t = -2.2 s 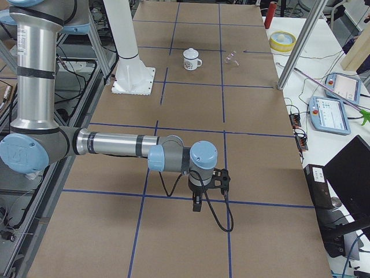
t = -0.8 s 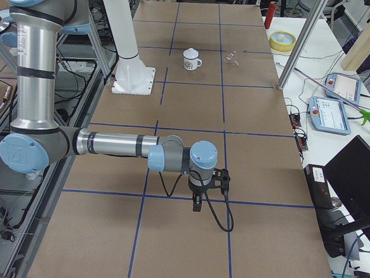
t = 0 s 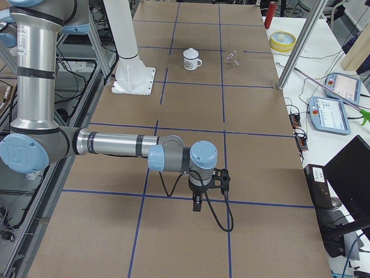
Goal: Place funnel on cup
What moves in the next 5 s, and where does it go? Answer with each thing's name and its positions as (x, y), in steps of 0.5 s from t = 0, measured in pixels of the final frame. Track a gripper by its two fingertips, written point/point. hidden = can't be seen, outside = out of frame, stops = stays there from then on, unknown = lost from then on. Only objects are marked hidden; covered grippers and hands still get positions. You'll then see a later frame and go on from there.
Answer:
white lid with knob: (191, 53) (191, 53) (191, 53) (191, 53) (191, 53) (191, 53) (191, 53) (190, 49) (191, 45) (193, 45) (194, 44)
robot's left gripper: (212, 3)/(212, 7) (208, 19)/(209, 23) (203, 35)/(205, 40) (195, 43)/(198, 49) (192, 46)/(195, 52) (190, 49)/(192, 55) (190, 50)/(191, 55) (189, 49)/(191, 52) (192, 38)/(194, 40) (194, 36)/(195, 38) (193, 43)/(195, 45)

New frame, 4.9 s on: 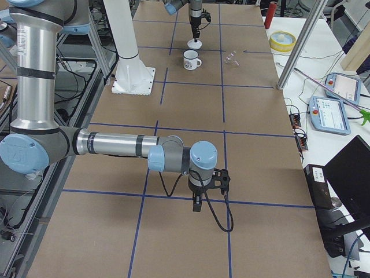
robot's left gripper: (193, 41)/(194, 44) (194, 46)/(195, 49) (195, 48)/(196, 50) (193, 42)/(196, 47) (202, 34)/(208, 38) (215, 37)/(224, 36) (223, 42)/(233, 38) (228, 45)/(238, 40) (229, 50)/(238, 44) (228, 54)/(236, 49) (229, 54)/(236, 51)

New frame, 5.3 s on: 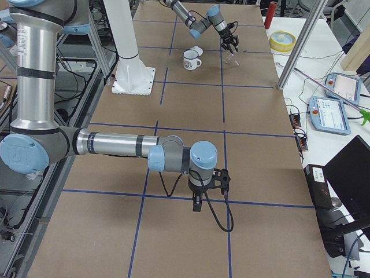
clear glass funnel: (232, 58) (230, 57) (222, 49) (213, 42) (201, 41) (191, 41) (187, 44) (186, 48) (187, 51) stops
robot's left gripper: (231, 55)/(236, 53) (234, 54)/(234, 54) (232, 47)/(233, 46) (219, 40)/(220, 40) (204, 43)/(205, 44) (198, 43)/(199, 43) (194, 48)/(194, 48) (193, 52)/(193, 53) (194, 55)/(194, 55) (191, 53)/(197, 56) (195, 41)/(202, 46)

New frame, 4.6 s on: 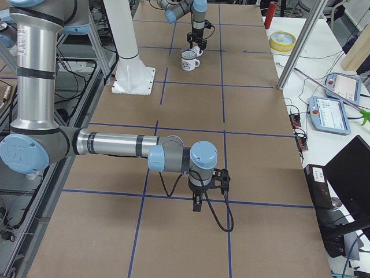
robot's left gripper: (191, 51)/(199, 55) (198, 37)/(204, 42) (209, 22)/(212, 27) (213, 9)/(212, 14) outside/(209, 4) outside/(208, 2) outside/(207, 1) outside/(206, 1) outside/(205, 0) stops

